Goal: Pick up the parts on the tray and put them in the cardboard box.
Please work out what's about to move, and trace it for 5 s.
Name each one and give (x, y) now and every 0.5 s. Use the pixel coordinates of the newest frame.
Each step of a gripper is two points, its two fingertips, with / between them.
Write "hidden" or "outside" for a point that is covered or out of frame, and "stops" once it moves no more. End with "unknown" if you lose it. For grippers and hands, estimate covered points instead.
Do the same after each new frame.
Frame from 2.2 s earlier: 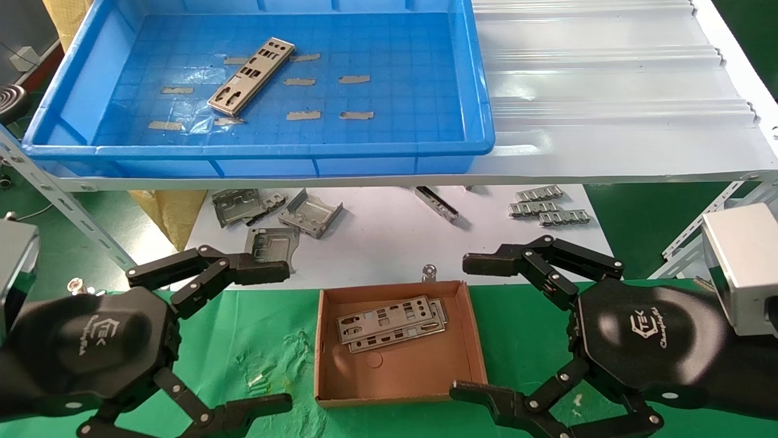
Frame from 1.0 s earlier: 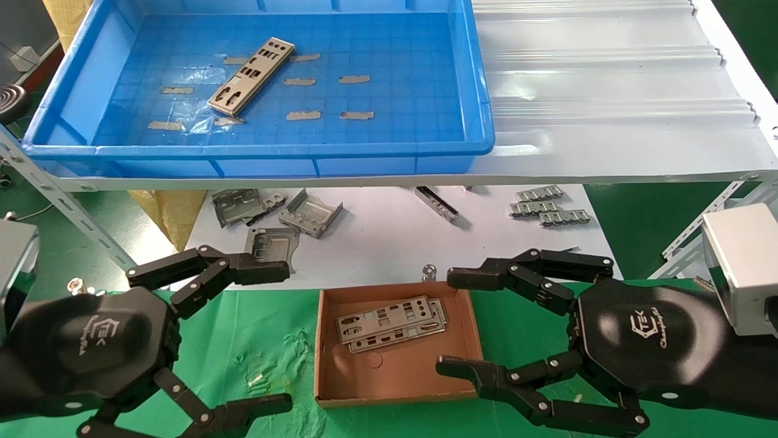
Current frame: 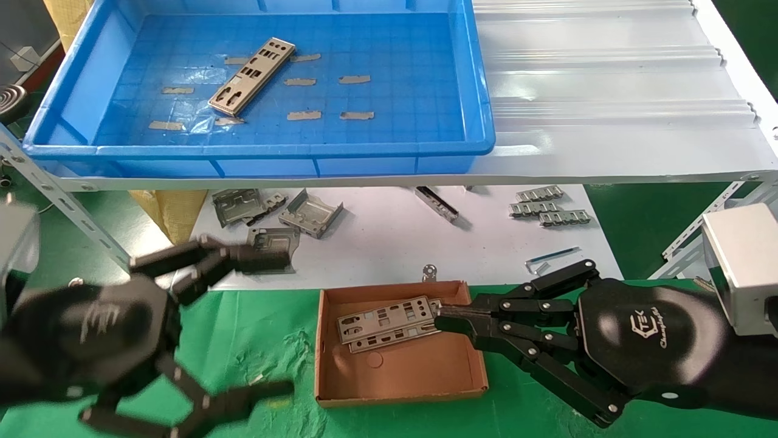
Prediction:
robot's left gripper: (280, 329)/(274, 236) (304, 124)/(277, 71) (292, 56)/(253, 24) (284, 60)/(243, 35) (278, 56)/(239, 34) (280, 53)/(252, 36) (276, 53)/(266, 47) (278, 42)/(275, 40) (278, 38)/(270, 32) (277, 55)/(255, 38) (281, 62)/(246, 41)
robot's right gripper: (435, 325)/(436, 315) (435, 323)/(436, 317) (435, 323)/(436, 317) (435, 327)/(437, 313) (438, 348)/(442, 295) (449, 378)/(454, 274) (457, 392)/(462, 266) stops

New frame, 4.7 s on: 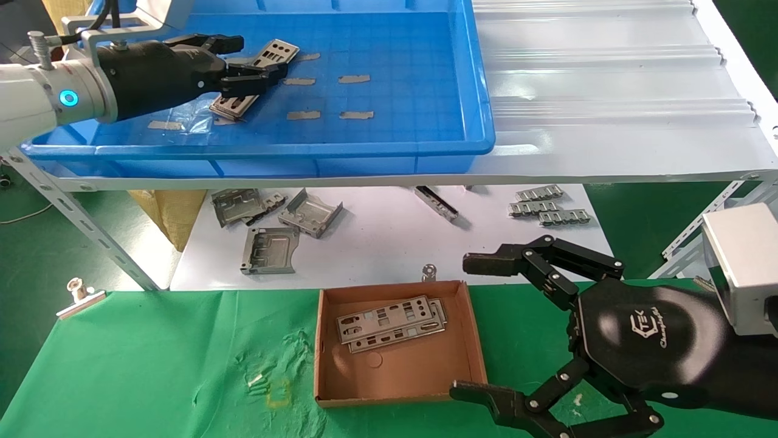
metal I/O shield plate: (254, 79) (254, 79) (253, 74) (249, 64) (250, 58) (258, 75) (258, 76) (258, 77) (256, 76) stops
metal I/O shield plate: (254, 83) (254, 83) (253, 80) (249, 72) (250, 67) (255, 82) stops
robot's left gripper: (278, 59)/(248, 38) (281, 65)/(248, 44) (277, 60)/(253, 45) (270, 48)/(254, 36) (274, 49)/(258, 38) (280, 58)/(262, 46) (284, 61)/(260, 43) (283, 62)/(264, 47) (276, 55)/(269, 50) (272, 47)/(268, 44) (268, 51)/(255, 40)

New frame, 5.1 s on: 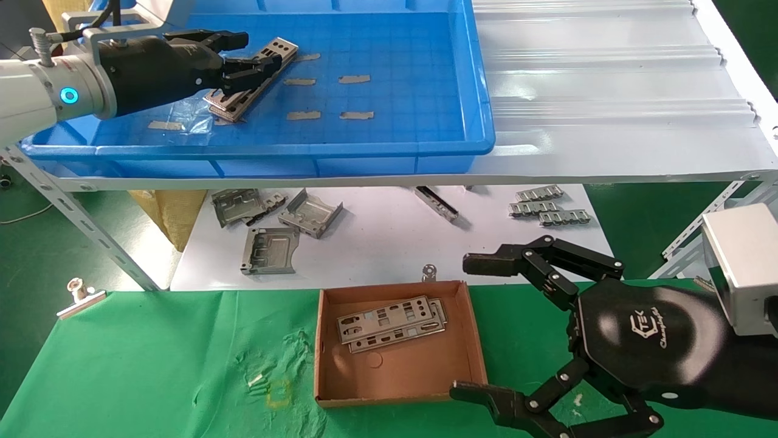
metal I/O shield plate: (250, 74) (250, 74) (252, 70) (265, 63) (338, 103) (362, 230) (388, 320) (377, 302) stops
robot's left gripper: (270, 54)/(252, 40) (274, 61)/(246, 42) (273, 59)/(254, 46) (272, 25)/(256, 12) (340, 59)/(329, 38) (381, 255)/(379, 230) (400, 316)/(398, 296) (398, 305)/(394, 285) (402, 317)/(395, 283) (392, 327)/(382, 273) (379, 317)/(367, 258)

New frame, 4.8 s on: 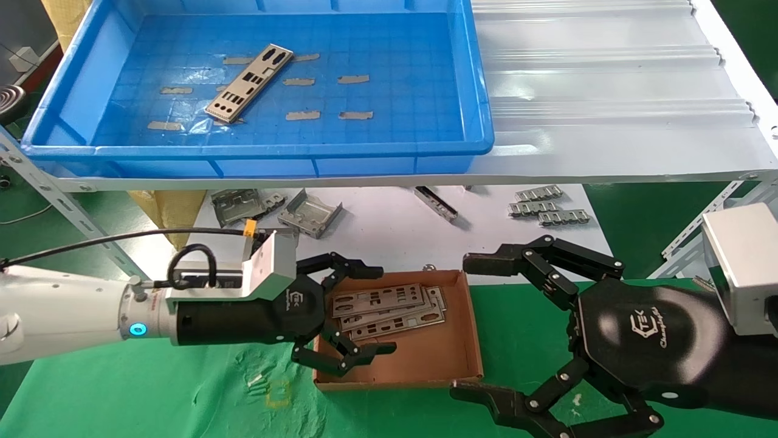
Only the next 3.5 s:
robot's left gripper: (387, 323)/(375, 266) (364, 307)/(350, 247) (332, 304)/(319, 237) (299, 328)/(290, 246) (274, 389)/(275, 280) (273, 391)/(274, 281) (274, 385)/(274, 278) (274, 384)/(274, 277)

